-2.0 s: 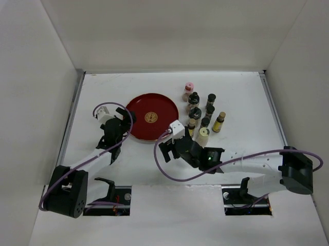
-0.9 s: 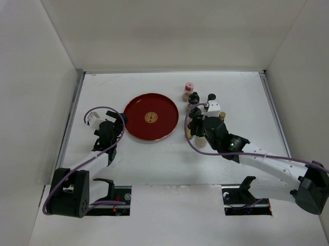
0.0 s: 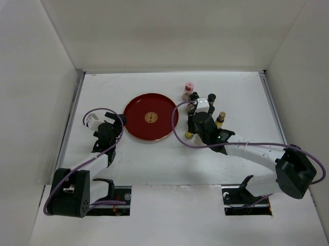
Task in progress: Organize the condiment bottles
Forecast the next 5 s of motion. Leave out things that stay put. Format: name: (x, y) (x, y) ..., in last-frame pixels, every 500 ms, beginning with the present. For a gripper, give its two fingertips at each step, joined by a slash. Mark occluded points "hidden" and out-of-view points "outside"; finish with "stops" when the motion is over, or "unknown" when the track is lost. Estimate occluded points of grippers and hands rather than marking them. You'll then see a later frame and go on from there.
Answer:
yellow-label sauce bottle: (190, 129) (183, 122) (147, 114) (130, 113) (128, 115) stops
cream-capped shaker: (202, 137) (202, 137) (202, 137) (202, 137) (202, 137) (202, 137) (202, 137) (200, 136) (190, 128) (156, 113) (138, 104)
robot's left gripper: (114, 127)/(123, 115) (114, 127)/(122, 115) (108, 133)/(114, 119) (109, 132)/(114, 119) (109, 132)/(114, 119) (110, 132)/(115, 119) (110, 132)/(116, 119) stops
robot's right gripper: (189, 121)/(194, 120) (182, 109)/(188, 107) (137, 102)/(142, 99) (124, 107)/(129, 105) (122, 114)/(133, 107) (171, 105)/(173, 104) (201, 127)/(216, 127) (198, 130)/(210, 130) (197, 128)/(206, 127) (154, 107)/(162, 105) (135, 99)/(143, 96)

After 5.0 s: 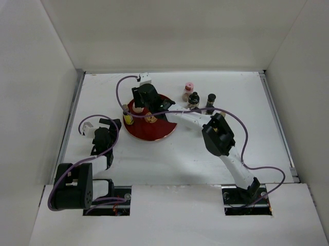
yellow-label sauce bottle: (218, 122) (218, 122) (218, 122) hidden (218, 122) (218, 122) (221, 121) (211, 104) (160, 95) (148, 95) (145, 96)
robot's right gripper: (135, 99)/(142, 96) (129, 102)/(141, 98) (154, 92)/(161, 90) (204, 114)/(212, 115) (219, 110)/(230, 113) (217, 111)/(226, 113) (220, 113)/(226, 114) (221, 93)/(228, 94) (156, 81)/(162, 81) (141, 86)/(147, 85) (142, 87)/(147, 85)

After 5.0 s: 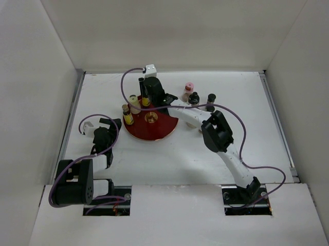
black-lidded jar of white seasoning: (194, 117) (194, 117) (194, 117) (194, 117) (194, 117) (193, 117) (185, 104) (163, 101) (157, 100) stops
robot's right gripper: (142, 87)/(147, 85) (140, 90)/(151, 88) (162, 75)/(167, 75) (195, 105)/(204, 105) (194, 108)/(200, 107) (195, 106)/(198, 106) (187, 92)/(190, 92) (163, 91)/(166, 91) (156, 88)/(159, 88) (155, 88)/(166, 87) (188, 87)/(195, 87)

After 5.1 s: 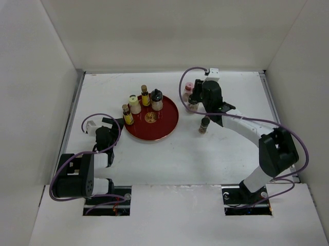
black-lidded jar of brown seasoning: (193, 103) (193, 103) (194, 103) (183, 99) (153, 114) (142, 114) stops
small black-capped spice jar: (204, 126) (204, 126) (204, 126) (204, 126) hidden hidden hidden (204, 126) (204, 126) (202, 124) (191, 115)
robot's right gripper: (193, 90)/(201, 90) (191, 94)/(200, 94) (193, 92)/(198, 92) (183, 88)/(188, 88) (147, 106)/(151, 104) (139, 105)/(144, 103) (141, 107)/(151, 103) (196, 111)/(206, 110) (199, 122)/(213, 122) (202, 119)/(209, 119) (190, 107)/(198, 107)

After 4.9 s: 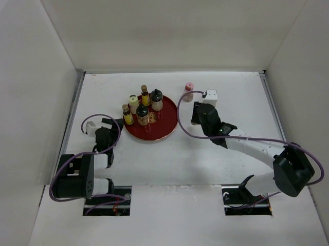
small black-capped spice jar: (196, 117) (171, 103) (168, 103) (168, 103) (168, 103) (168, 103) (168, 103) (168, 103) hidden hidden hidden
small black-capped spice jar: hidden (209, 113) (209, 113) (209, 113) (209, 113) (209, 113) (209, 113) (208, 113) (187, 114) (159, 114) (158, 114)
robot's right gripper: (194, 111)/(202, 111) (168, 97)/(176, 96) (166, 96)/(174, 95) (165, 98)/(174, 96) (164, 98)/(174, 96) (204, 95)/(210, 96) (207, 104)/(220, 106) (207, 108)/(215, 109) (179, 103)/(187, 103) (156, 110)/(164, 108) (154, 109)/(162, 107)

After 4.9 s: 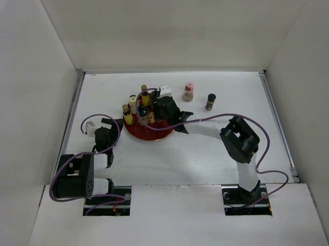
small black-capped spice jar: (210, 102) (210, 102) (210, 102) (210, 102) (210, 102) (186, 110) (163, 121) (155, 127) (150, 130) stops
robot's left gripper: (117, 132)/(121, 119) (117, 132)/(121, 119) (117, 132)/(121, 119) (116, 132)/(121, 119) (111, 131)/(115, 118) (109, 134)/(113, 120) (109, 132)/(113, 119) (112, 135)/(116, 121) stops
robot's right gripper: (155, 110)/(162, 108) (152, 110)/(164, 106) (180, 91)/(184, 91) (205, 94)/(218, 96) (208, 95)/(215, 96) (197, 94)/(205, 95) (160, 117)/(167, 115) (145, 127)/(152, 124) (142, 127)/(154, 121) (176, 91)/(179, 91) (185, 85)/(197, 85)

